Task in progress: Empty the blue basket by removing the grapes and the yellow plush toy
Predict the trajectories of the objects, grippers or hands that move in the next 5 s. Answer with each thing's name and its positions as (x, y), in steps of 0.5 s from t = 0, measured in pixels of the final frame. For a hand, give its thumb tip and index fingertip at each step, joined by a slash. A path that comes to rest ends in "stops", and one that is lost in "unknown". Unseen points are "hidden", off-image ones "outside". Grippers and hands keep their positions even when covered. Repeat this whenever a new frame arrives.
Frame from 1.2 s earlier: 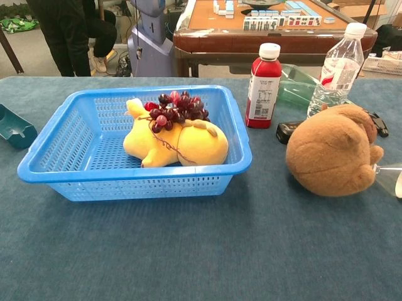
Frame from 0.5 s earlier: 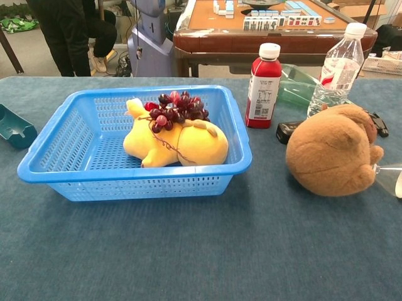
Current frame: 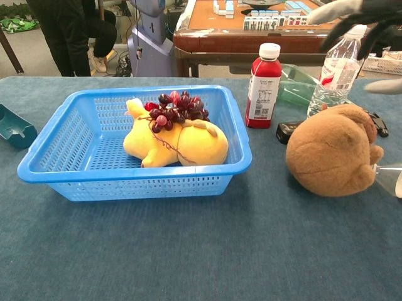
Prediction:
bunch of dark red grapes: (177, 111) (177, 111) (177, 111) (187, 105) (240, 55) (302, 35) (342, 63) (341, 109) (298, 130) (274, 160) (274, 160)
left robot hand: outside outside outside outside outside outside outside outside outside (68, 111)/(109, 62) (141, 130)/(182, 83)
right robot hand: (366, 88)/(310, 20) (228, 102)/(180, 50) (185, 123)/(145, 77) (173, 117)/(161, 85) (223, 66)/(216, 27) (280, 44)/(259, 7) (325, 57)/(282, 14) (363, 69)/(331, 11) (380, 57)/(377, 0) outside outside

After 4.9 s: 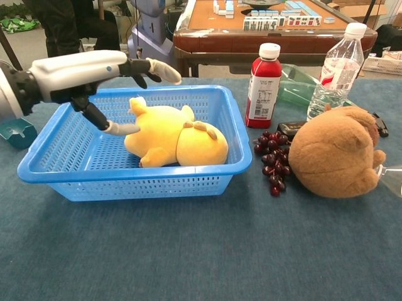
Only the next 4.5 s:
yellow plush toy: (175, 137) (175, 137) (175, 138) (168, 136) (134, 115) (61, 69) (20, 75) (10, 103) (7, 111) (5, 115)
left robot hand: (138, 129)/(180, 81) (149, 135)/(190, 95) (159, 146)/(200, 113) (164, 146)/(195, 118) (141, 115)/(157, 86) (69, 67)/(72, 31) (21, 73)/(24, 39) (6, 98)/(14, 67) outside outside

